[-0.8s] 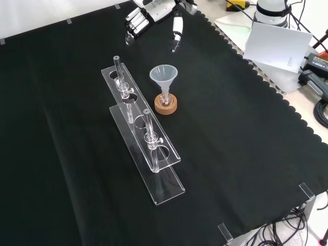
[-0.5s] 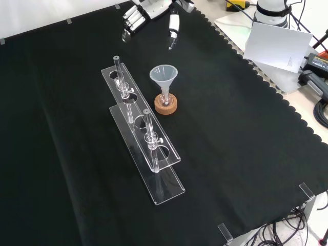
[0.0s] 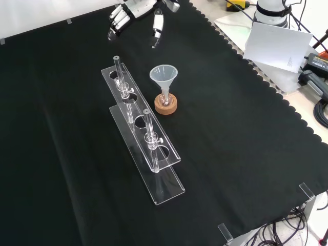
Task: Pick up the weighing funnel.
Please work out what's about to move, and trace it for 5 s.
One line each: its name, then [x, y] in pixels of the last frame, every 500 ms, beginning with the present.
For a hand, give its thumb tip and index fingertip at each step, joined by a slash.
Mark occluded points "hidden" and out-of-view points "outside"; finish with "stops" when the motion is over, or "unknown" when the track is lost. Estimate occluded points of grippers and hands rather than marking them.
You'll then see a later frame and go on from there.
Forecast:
white robot hand: [153, 47]/[111, 39] [143, 53]/[105, 50] [137, 64]/[102, 64] [136, 74]/[102, 75] [136, 79]/[104, 80] [135, 82]/[104, 83] [134, 84]/[104, 85] [133, 84]/[104, 85] [132, 85]/[104, 87] [133, 86]/[106, 88] [132, 80]/[108, 82]

